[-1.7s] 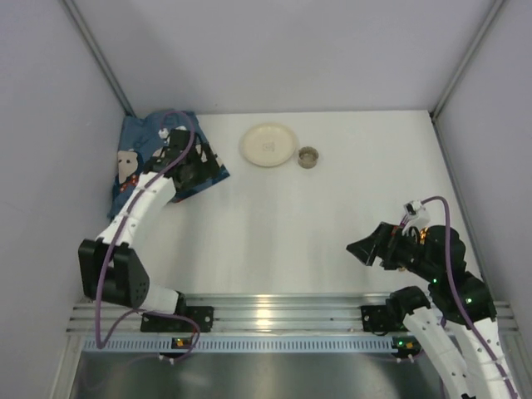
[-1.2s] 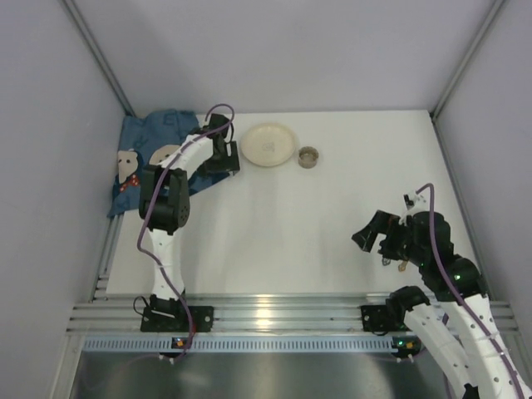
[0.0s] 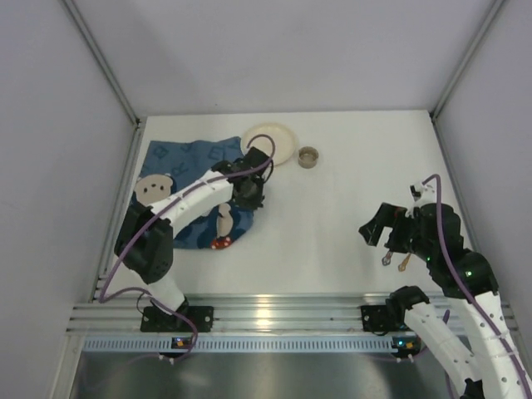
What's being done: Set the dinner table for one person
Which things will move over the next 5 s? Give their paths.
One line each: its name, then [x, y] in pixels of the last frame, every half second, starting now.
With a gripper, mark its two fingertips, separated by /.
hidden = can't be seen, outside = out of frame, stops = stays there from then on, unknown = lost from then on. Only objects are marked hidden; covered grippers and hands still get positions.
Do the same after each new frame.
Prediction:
blue cartoon placemat: [193, 194] [208, 209] [223, 224] [235, 236] [235, 236] [241, 241] [255, 238] [270, 233] [280, 230] stops
robot's left gripper: [253, 209]/[253, 209] [306, 235]/[334, 246] [210, 209]/[240, 204] [185, 242]/[211, 233] [180, 243]/[200, 231] [187, 239]/[187, 239] [186, 238]/[186, 238] [188, 218]/[190, 216] [188, 215]/[201, 206] [215, 189]/[225, 183] [221, 181]/[229, 175]
robot's right gripper: [361, 228]/[390, 233] [359, 234]/[388, 237] [321, 209]/[344, 215] [281, 174]/[301, 180] [263, 184]/[276, 187] [281, 204]/[281, 204] [336, 210]/[336, 210] [355, 195]/[356, 196] [348, 199]/[363, 202] [329, 238]/[329, 238] [328, 260]/[328, 260]

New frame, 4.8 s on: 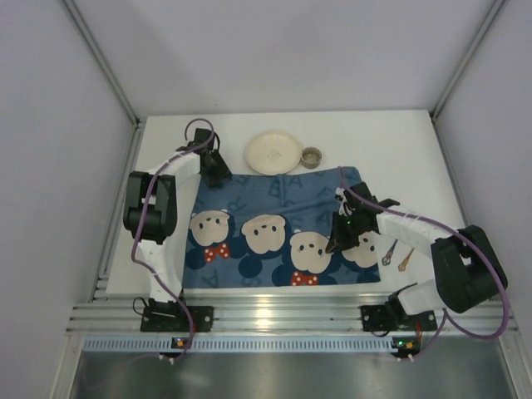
cream plate: [273, 153] [272, 151] [272, 149] [272, 148] [272, 148] [272, 148] [275, 167] [280, 191] [282, 215] [278, 234] [278, 234]
robot's left gripper: [221, 185]/[230, 179] [214, 179]/[223, 173] [208, 179]/[216, 173] [214, 157]/[225, 149] [245, 158]/[256, 151] [241, 159]/[252, 153] [251, 158]/[251, 158] [254, 146]/[254, 146] [247, 228]/[247, 228] [240, 238]/[254, 233] [239, 222]/[255, 217]
robot's right gripper: [327, 251]/[327, 251] [328, 261]/[328, 261] [334, 263]/[334, 263] [325, 238]/[342, 240] [331, 241]/[349, 244] [334, 242]/[352, 244] [335, 243]/[353, 243] [329, 226]/[348, 226] [314, 192]/[336, 192] [318, 156]/[338, 160] [313, 150]/[329, 156]

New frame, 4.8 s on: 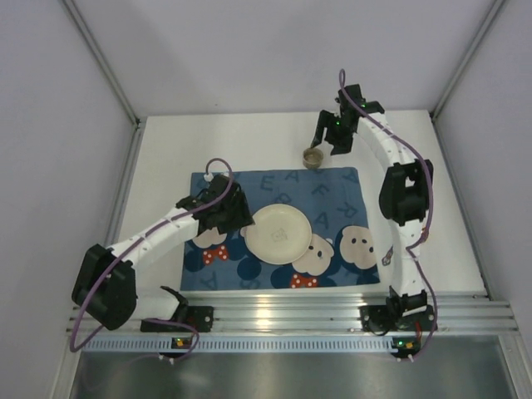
small beige cup: [313, 158] [315, 157] [323, 149] [335, 166] [334, 184] [333, 185] [333, 185] [333, 185] [333, 185] [333, 185] hidden
iridescent purple fork: [398, 238] [398, 238] [398, 238] [398, 238] [398, 238] [398, 238] [398, 238] [399, 238] [396, 235] [390, 218] [389, 193]
robot's left gripper: [237, 228]/[253, 223] [235, 221]/[252, 217] [237, 224]/[253, 220] [243, 220]/[258, 216] [241, 220]/[256, 216] [243, 216]/[258, 213] [249, 217]/[264, 216] [247, 215]/[261, 215] [243, 212]/[258, 210] [278, 213]/[294, 216] [333, 212]/[348, 217]
robot's right gripper: [312, 147]/[331, 153] [320, 158]/[327, 161] [328, 153]/[329, 154] [344, 176]/[345, 176] [340, 186]/[346, 187] [370, 178]/[389, 188] [403, 231]/[413, 240] [395, 235]/[405, 243] [401, 235]/[402, 235] [384, 217]/[384, 217] [390, 192]/[390, 192]

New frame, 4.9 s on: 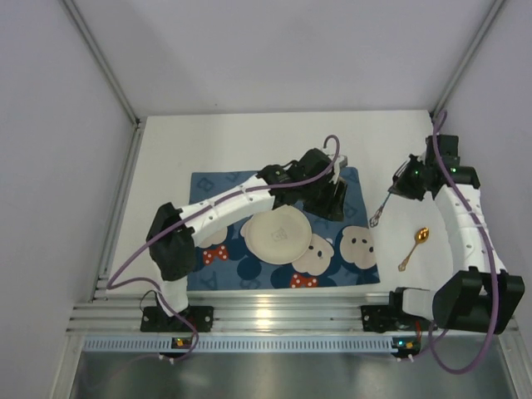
iridescent purple fork: [391, 193] [380, 196] [377, 197] [274, 187] [231, 208] [229, 228] stops
robot's left gripper: [328, 214]/[342, 220] [351, 215]/[364, 220] [361, 225]/[361, 225] [278, 223]/[278, 223] [233, 234]/[233, 234] [233, 242]/[233, 242] [226, 250]/[231, 245] [216, 241]/[222, 235] [205, 225]/[212, 221] [200, 233]/[207, 229] [198, 232]/[205, 229]
robot's right gripper: [391, 191]/[391, 191] [380, 193]/[380, 194] [377, 193]/[378, 193] [375, 171]/[394, 188] [372, 177]/[391, 194] [370, 184]/[389, 200] [370, 183]/[389, 200] [375, 188]/[396, 205] [395, 227]/[415, 248] [405, 234]/[425, 253] [414, 244]/[419, 248]

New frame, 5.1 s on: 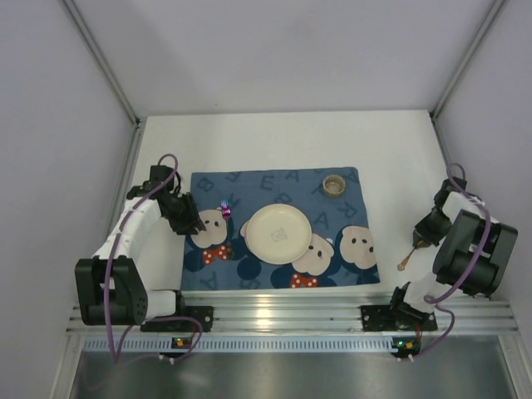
gold spoon: [414, 249] [416, 234] [350, 206] [331, 223] [326, 234] stops
robot's left gripper: [198, 232]/[205, 229] [199, 232]/[205, 229] [198, 229]/[205, 225] [191, 233]/[199, 229] [190, 232]/[198, 228] [192, 232]/[199, 229] [193, 229]/[201, 225] [170, 190]/[189, 186] [172, 205]/[191, 202] [174, 196]/[194, 193] [171, 196]/[197, 191]
robot's right gripper: [416, 246]/[418, 247] [420, 231]/[420, 231] [352, 198]/[352, 198] [330, 217]/[330, 217] [326, 229]/[326, 229] [320, 225]/[334, 226] [329, 192]/[354, 191] [345, 190]/[374, 186] [348, 197]/[377, 194] [338, 201]/[366, 197] [336, 200]/[364, 197]

